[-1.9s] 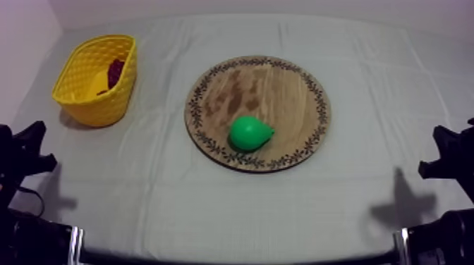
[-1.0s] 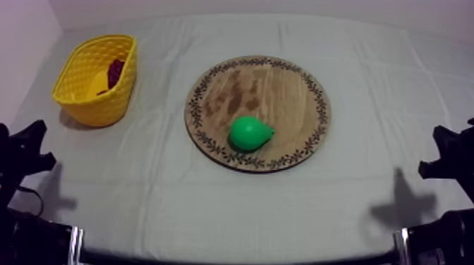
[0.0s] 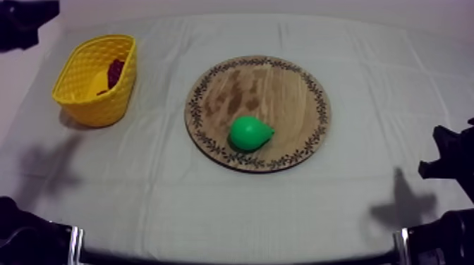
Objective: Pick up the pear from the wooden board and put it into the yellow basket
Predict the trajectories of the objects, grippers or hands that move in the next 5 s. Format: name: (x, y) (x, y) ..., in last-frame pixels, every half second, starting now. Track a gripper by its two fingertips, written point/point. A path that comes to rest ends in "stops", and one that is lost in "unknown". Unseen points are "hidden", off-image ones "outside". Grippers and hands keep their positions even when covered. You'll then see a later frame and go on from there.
robot's left gripper: (59, 15)/(59, 15) outside (179, 16)/(179, 16) (228, 42)/(228, 42) (247, 74)/(247, 74) (237, 71)/(245, 88) (208, 65)/(224, 114) (210, 92)/(224, 143) (227, 104)/(243, 152) (236, 109)/(252, 152) (238, 111)/(255, 149)

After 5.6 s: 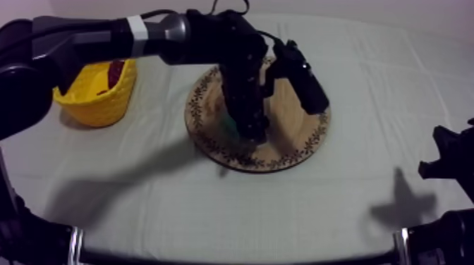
green pear: (245, 124) (191, 78) (144, 46) (109, 37) (90, 53) (87, 66) (96, 83) stops
robot's left gripper: (237, 105)/(250, 133) (200, 62)/(217, 89) (129, 36)/(152, 55) (99, 30)/(124, 40) (84, 56)/(107, 61) (79, 63)/(103, 68) (67, 56)/(103, 61) (54, 33)/(80, 34) (35, 11)/(36, 10) (9, 44)/(9, 44) (24, 101)/(24, 101)

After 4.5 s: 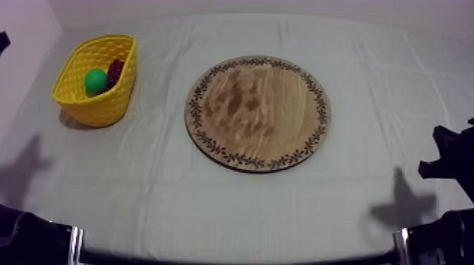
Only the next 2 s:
robot's left gripper: (9, 44)/(9, 44) (24, 101)/(24, 101) (35, 120)/(36, 120) (39, 128)/(39, 128) (39, 126)/(39, 126)

